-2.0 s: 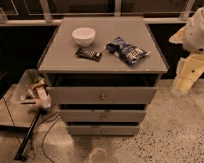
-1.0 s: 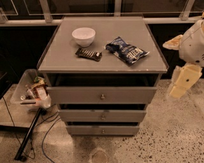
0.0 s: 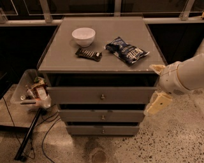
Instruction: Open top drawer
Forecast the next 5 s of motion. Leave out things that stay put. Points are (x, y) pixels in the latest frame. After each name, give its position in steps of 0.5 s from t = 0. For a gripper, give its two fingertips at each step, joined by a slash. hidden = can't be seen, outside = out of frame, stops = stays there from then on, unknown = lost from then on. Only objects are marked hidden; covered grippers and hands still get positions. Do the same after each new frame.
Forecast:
robot gripper with yellow fingers: (150, 66)/(146, 114) (147, 68)/(143, 114) (144, 72)/(140, 116) (141, 78)/(137, 118) (136, 80)/(135, 119) (135, 79)/(134, 118) (130, 77)/(129, 115) (128, 78)/(126, 113) (128, 78)/(125, 112) (128, 79)/(125, 112) (129, 79)/(125, 112)

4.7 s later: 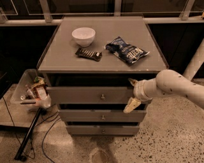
robot gripper with yellow fingers: (129, 79)/(125, 112) (129, 79)/(125, 112) (129, 81)/(125, 107) (127, 84)/(124, 99) (127, 86)/(124, 97) (127, 86)/(125, 97) (127, 87)/(125, 98) (127, 88)/(126, 99) (127, 88)/(126, 99) (127, 89)/(126, 99) (128, 88)/(126, 104)

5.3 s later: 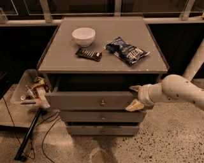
robot gripper with yellow fingers: (129, 88)/(126, 109) (131, 91)/(129, 104) (132, 94)/(131, 103) (132, 96)/(132, 104) (132, 97)/(132, 105) (133, 95)/(131, 109) (134, 89)/(131, 123) (135, 86)/(131, 123) (133, 87)/(129, 123) (131, 90)/(127, 120) (129, 93)/(126, 112)

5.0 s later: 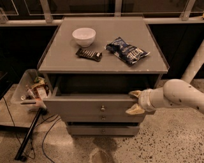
gray top drawer: (102, 95) (101, 97) (102, 98) (102, 99) (101, 99) (101, 99) (101, 99) (101, 101) (101, 104) (102, 106) (101, 106)
robot gripper with yellow fingers: (129, 93)/(126, 112) (129, 97)/(127, 110) (129, 100)/(128, 111) (130, 102)/(129, 113) (129, 103)/(128, 114) (130, 103)/(129, 114) (131, 102)/(129, 115) (131, 106)/(130, 118) (132, 112)/(131, 124) (134, 115)/(133, 128) (133, 116)/(132, 128)

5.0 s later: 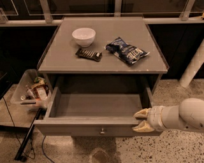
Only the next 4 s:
robot gripper with yellow fingers: (133, 116)/(132, 128) (133, 116)/(132, 128) (133, 114)/(132, 126) (133, 114)/(133, 126) (135, 117)/(134, 130) (136, 120)/(135, 133) (137, 121)/(135, 135) (138, 119)/(136, 137) (139, 117)/(137, 138)

